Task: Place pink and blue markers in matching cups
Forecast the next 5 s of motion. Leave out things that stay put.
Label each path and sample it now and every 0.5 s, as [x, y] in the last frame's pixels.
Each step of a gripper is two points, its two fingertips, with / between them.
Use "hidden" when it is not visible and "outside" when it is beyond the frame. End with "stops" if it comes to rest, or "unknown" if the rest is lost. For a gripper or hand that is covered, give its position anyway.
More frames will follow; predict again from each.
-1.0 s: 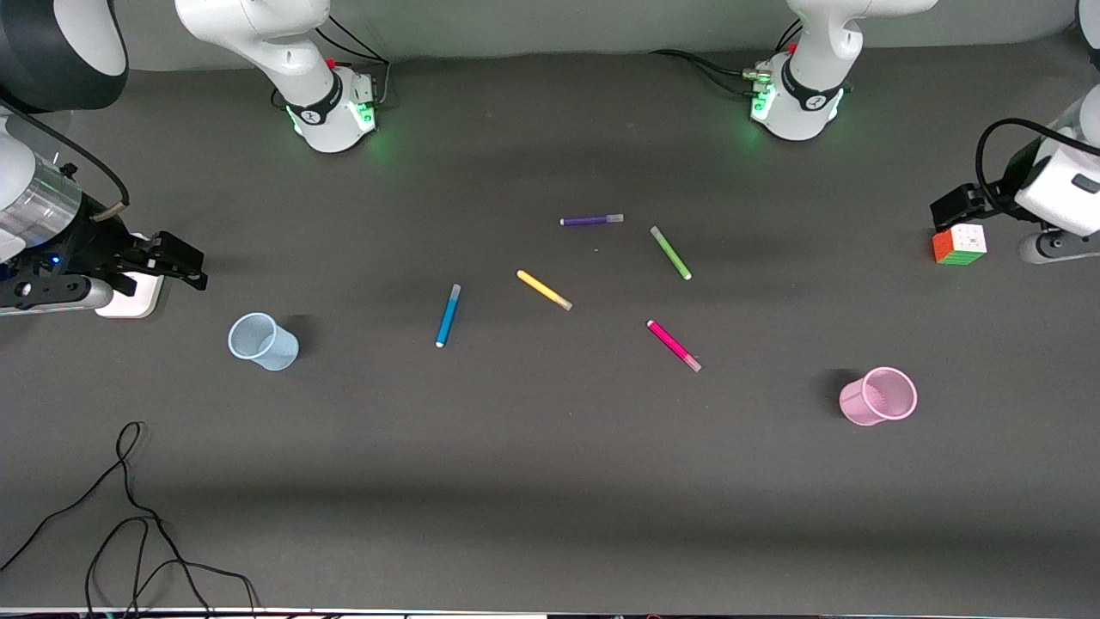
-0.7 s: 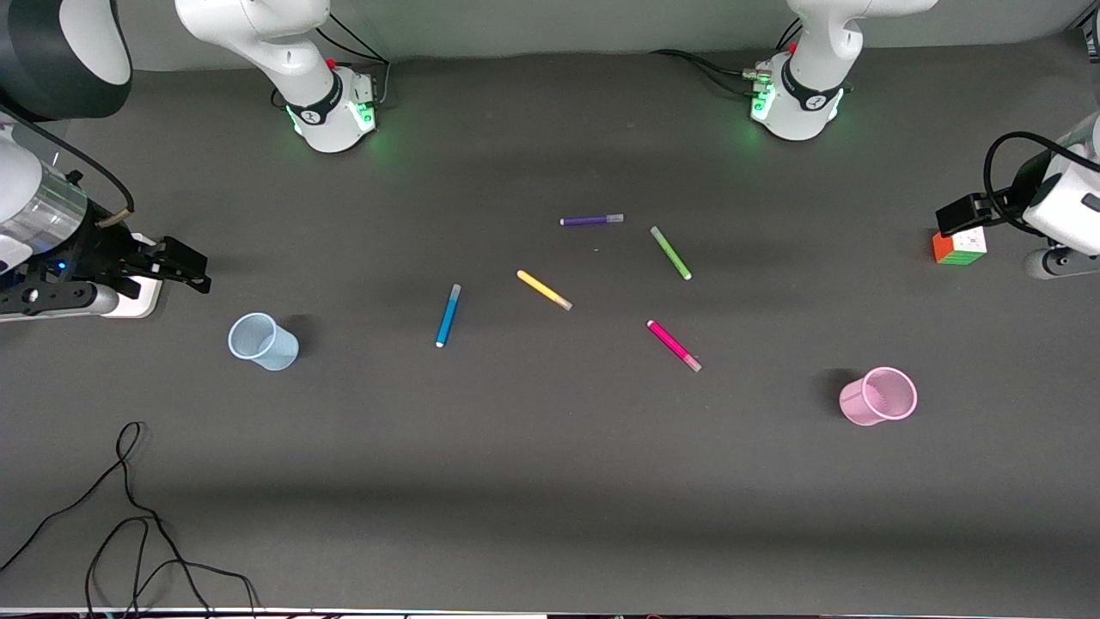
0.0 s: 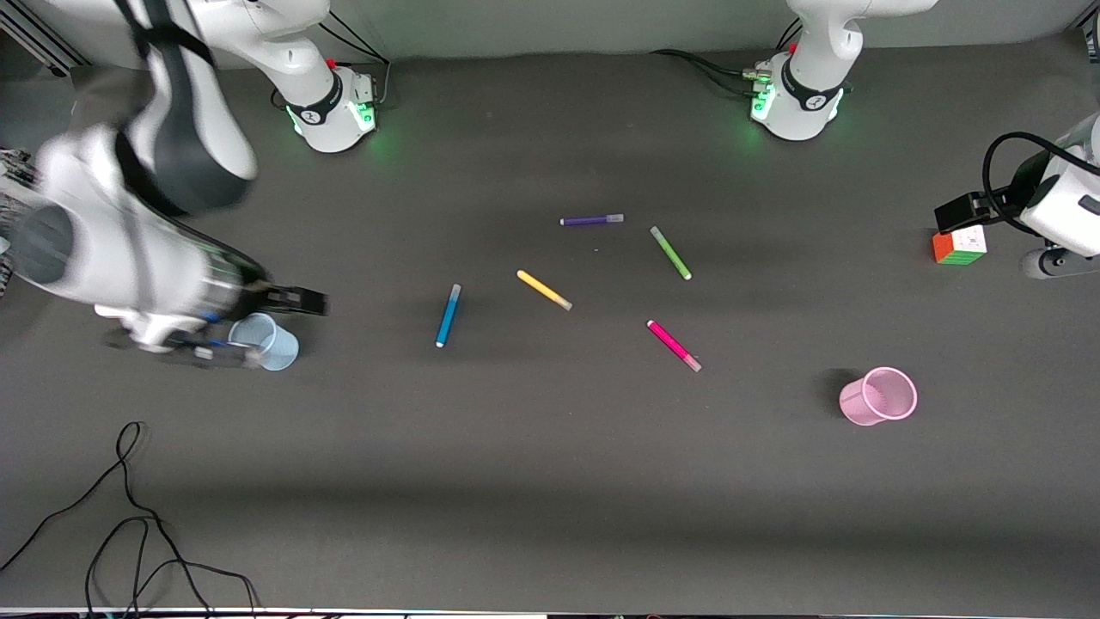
blue marker: [449, 315] [449, 315] [449, 315] [449, 315] [450, 317] [415, 324] [334, 336] [265, 347] [241, 352] stops
robot's left gripper: [942, 227]/[1017, 215] [941, 224]/[1016, 212] [941, 224]/[1015, 212] [867, 241]/[937, 232] [773, 307]/[831, 296] [669, 335]/[714, 312] [648, 344]/[686, 318] [642, 348]/[677, 321] [636, 341]/[668, 314] [641, 336]/[659, 321] [649, 334]/[657, 327]
robot's right gripper: [273, 306]/[325, 308] [389, 309]/[431, 316] [409, 325]/[447, 338] [424, 327]/[456, 337] [438, 331]/[447, 334] [429, 335]/[436, 337] [335, 348]/[344, 349] [234, 361]/[245, 359] [227, 359]/[237, 356] [238, 353]/[249, 350] [230, 349]/[240, 346]

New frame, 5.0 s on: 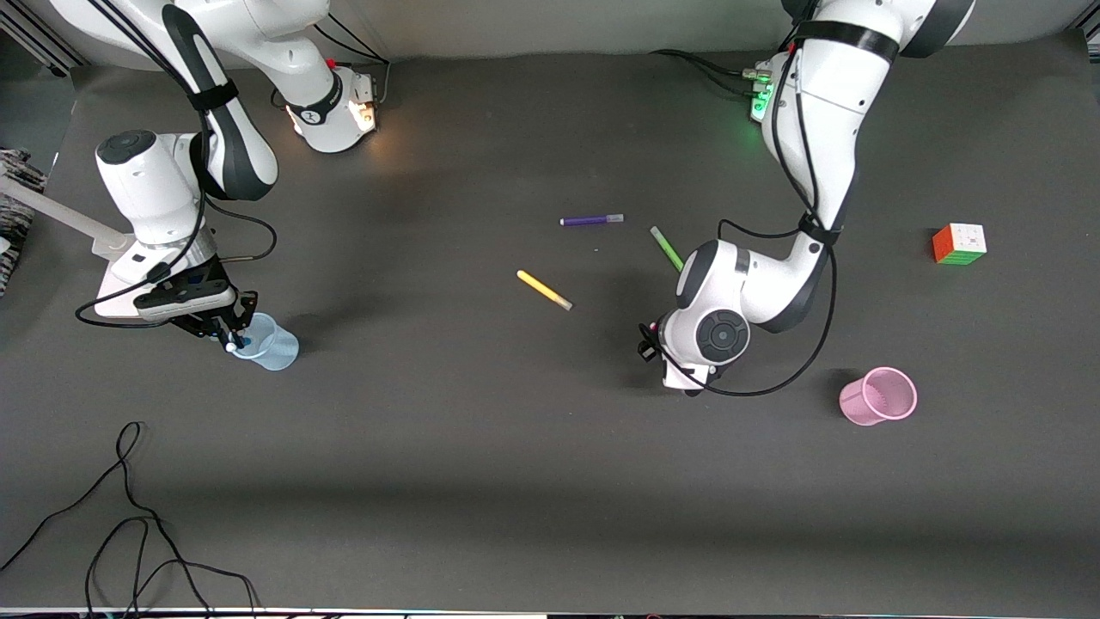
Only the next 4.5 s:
blue marker: [246, 347] [268, 347] stops
pink marker: hidden [744, 334] [870, 332] [898, 346] [887, 357] [882, 368] [877, 382] stops
robot's left gripper: [649, 334]/[657, 327] [710, 313]/[720, 306] [849, 304]/[860, 298] [871, 323]/[880, 319] [869, 332]/[877, 327] [866, 341]/[873, 336] [863, 350]/[885, 335] [876, 352]/[917, 335] [886, 302]/[948, 291] [936, 231]/[1007, 217]
robot's right gripper: [230, 349]/[240, 346] [214, 348]/[256, 339] [195, 345]/[249, 332] [163, 322]/[223, 307] [122, 274]/[185, 265] [114, 280]/[180, 271] [131, 281]/[196, 271] [133, 280]/[199, 271] [131, 290]/[196, 284] [140, 281]/[204, 274]

